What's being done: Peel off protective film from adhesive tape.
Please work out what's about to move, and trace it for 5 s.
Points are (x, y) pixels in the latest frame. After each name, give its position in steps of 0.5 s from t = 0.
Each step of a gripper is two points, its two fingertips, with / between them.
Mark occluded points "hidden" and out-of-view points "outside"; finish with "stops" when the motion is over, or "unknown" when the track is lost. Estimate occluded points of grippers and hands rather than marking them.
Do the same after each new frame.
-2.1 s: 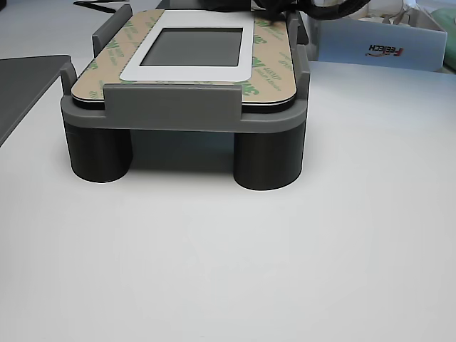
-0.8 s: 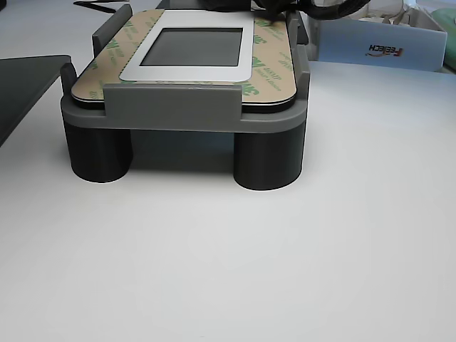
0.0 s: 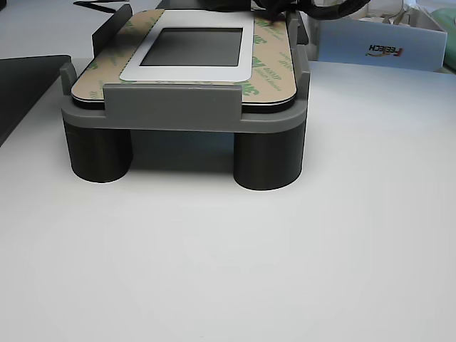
left gripper: outside outside outside outside (161, 5)/(174, 3) (173, 9)/(187, 6) (175, 14)/(187, 11) (177, 15)/(190, 12) (179, 16)/(192, 13) (178, 18)/(191, 15) (178, 20)/(190, 16)

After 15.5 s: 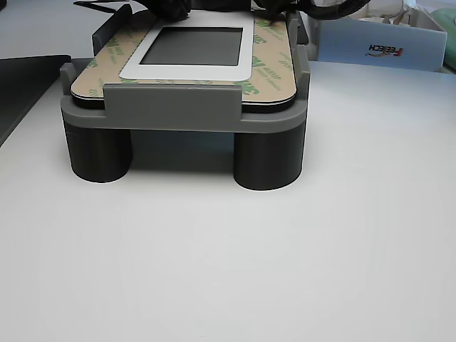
left gripper: (175, 20)/(186, 16) (176, 17)/(188, 14) (177, 14)/(190, 12) (178, 13)/(190, 11) (175, 16)/(188, 13) (173, 19)/(185, 16) (172, 19)/(183, 16) (170, 16)/(183, 13) (169, 15)/(182, 12) (167, 16)/(180, 12) (166, 17)/(179, 13)

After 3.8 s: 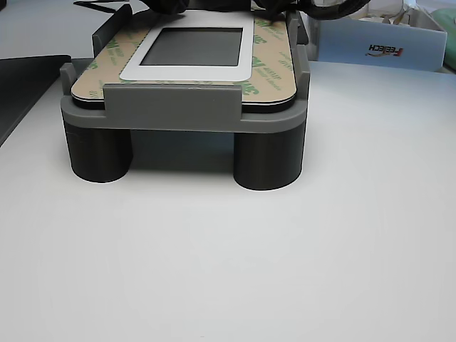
left gripper: (170, 14)/(182, 11) (168, 15)/(181, 12) (167, 16)/(179, 13) (165, 17)/(178, 14) (163, 19)/(176, 15) (162, 21)/(174, 17) (164, 22)/(176, 18) (166, 23)/(178, 19) (167, 24)/(179, 19) outside outside

